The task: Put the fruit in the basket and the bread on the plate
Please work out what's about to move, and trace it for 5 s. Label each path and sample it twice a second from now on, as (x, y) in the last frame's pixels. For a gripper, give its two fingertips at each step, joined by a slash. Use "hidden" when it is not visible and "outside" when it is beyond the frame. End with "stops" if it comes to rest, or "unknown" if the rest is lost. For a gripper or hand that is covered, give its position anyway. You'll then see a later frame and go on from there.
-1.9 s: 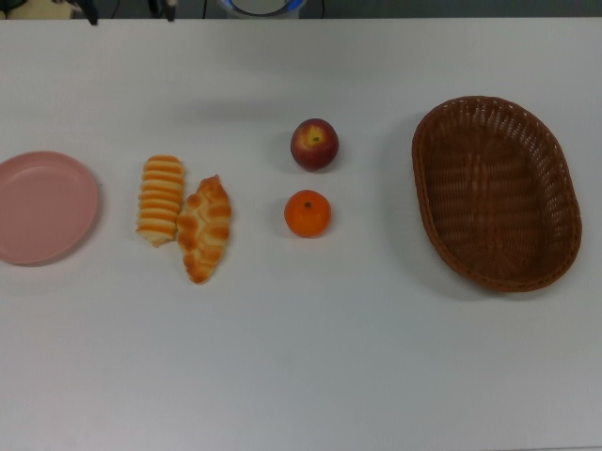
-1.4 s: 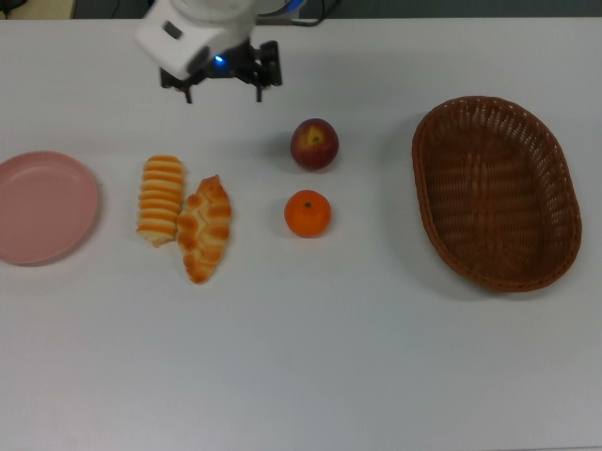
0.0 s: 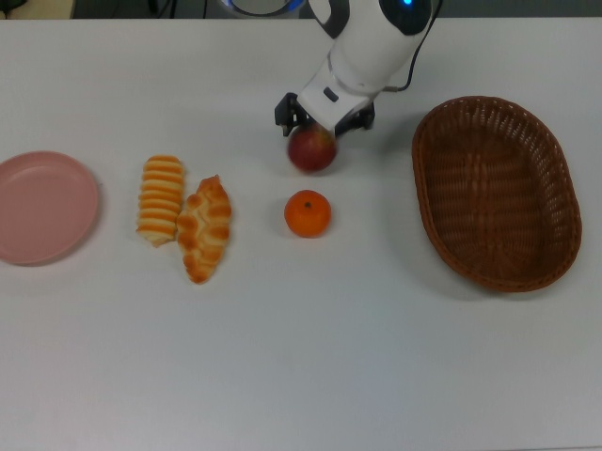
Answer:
red apple: (312, 148) (309, 168) (303, 170) (286, 173) (293, 173) (394, 100) (460, 102) (483, 187) (484, 197) (476, 192) (476, 192)
gripper: (290, 132)/(338, 134) (290, 148)/(336, 150) (278, 160)/(328, 166) (261, 174)/(309, 180) (268, 174)/(318, 181) (373, 96)/(428, 99) (424, 81)/(477, 82) (423, 74)/(476, 78) (292, 104)/(351, 123) (165, 151)/(219, 174) (145, 190)/(198, 211)

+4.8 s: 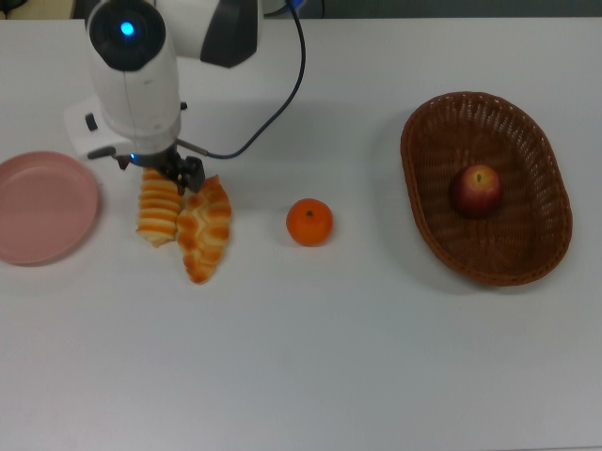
braided pointed bread: (204, 228) (210, 228) (210, 229) (194, 236) (102, 192) (34, 182) (17, 184) stops
gripper: (131, 169)/(184, 192) (173, 207)/(224, 226) (180, 219)/(229, 237) (194, 234)/(217, 244) (106, 185)/(115, 192) (24, 177)/(31, 184) outside/(9, 191) outside/(20, 193) (120, 163)/(176, 182) (239, 183)/(294, 197) (280, 200)/(333, 213)

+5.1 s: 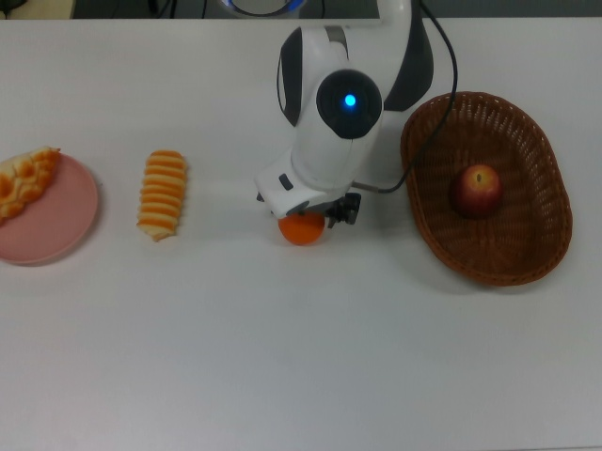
orange: (301, 222) (312, 225) (390, 173) (448, 132) (469, 128) (498, 142) (502, 163) stops
ridged bread roll: (163, 195) (163, 195) (163, 195) (163, 195) (163, 195) (163, 195) (163, 195) (163, 195) (150, 198) (92, 194) (32, 181)
gripper: (280, 208)/(332, 221) (294, 218)/(336, 229) (347, 169)/(397, 176) (442, 129)/(487, 132) (431, 130)/(485, 138) (268, 164)/(323, 182) (154, 169)/(210, 181) (136, 186)/(189, 198) (140, 193)/(183, 203) (84, 195)/(103, 206) (33, 183)/(48, 196)

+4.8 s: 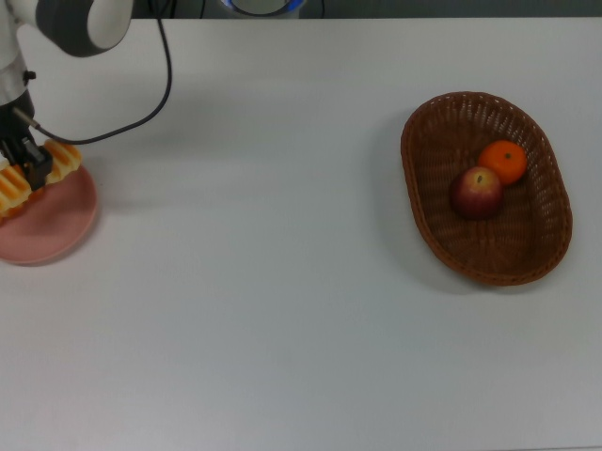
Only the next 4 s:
ridged bread roll: (30, 179) (35, 184) (44, 213) stops
gripper: (25, 176)/(40, 189) (29, 181)/(49, 199) (12, 169)/(54, 199) (113, 172)/(166, 189) (228, 133)/(288, 137) (185, 59)/(252, 63) (178, 46)/(247, 50) (172, 45)/(240, 50) (170, 45)/(238, 50)

